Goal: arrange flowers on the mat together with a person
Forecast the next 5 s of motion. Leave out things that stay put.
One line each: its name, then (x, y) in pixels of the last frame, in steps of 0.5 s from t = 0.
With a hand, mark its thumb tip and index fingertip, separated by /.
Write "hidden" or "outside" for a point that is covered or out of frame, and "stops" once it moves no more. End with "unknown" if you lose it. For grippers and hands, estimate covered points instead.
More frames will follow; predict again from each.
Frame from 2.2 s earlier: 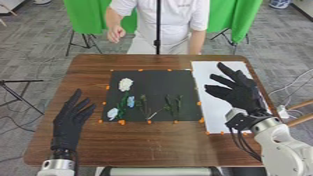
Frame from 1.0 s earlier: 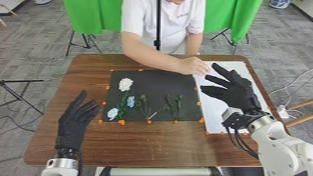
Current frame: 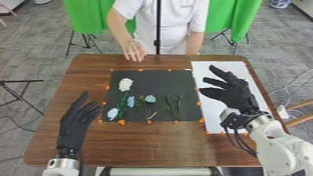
small white flower head: (243, 81) (243, 81) hidden (243, 81) (243, 81) (243, 81) hidden hidden (178, 87) (176, 90) (173, 95)
right robot hand: (202, 93)/(199, 89) (213, 92)/(210, 85) (231, 86)/(228, 71) (241, 89)/(236, 73) (245, 88)/(241, 79) (244, 87)/(239, 86) (239, 85)/(236, 85) (217, 77)/(212, 75) (191, 82)/(187, 80) (179, 92)/(174, 89) (177, 95)/(170, 92)
human hand on the left: (145, 54)/(141, 61) (137, 48)/(134, 52) outside outside outside outside outside outside outside outside outside

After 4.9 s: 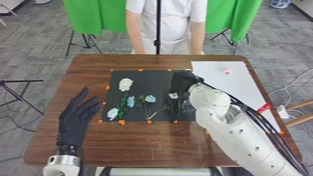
left robot hand: (98, 109)/(101, 102) (98, 109)/(101, 102) (98, 109)/(102, 102) (98, 110)/(102, 103) (102, 112)/(106, 105) (106, 114)/(110, 106) stops
right robot hand: (177, 95)/(171, 92) (177, 95)/(169, 92) (177, 95)/(167, 93) (182, 91)/(168, 84) (175, 96)/(166, 89) (168, 100)/(164, 95) (167, 100)/(165, 94) (169, 98)/(165, 92) stops
human hand on the left: outside outside outside outside outside (214, 46)/(221, 47) (218, 55)/(224, 57) (222, 67)/(227, 69) (217, 63)/(221, 66) (206, 50)/(209, 54) (195, 37)/(197, 41)

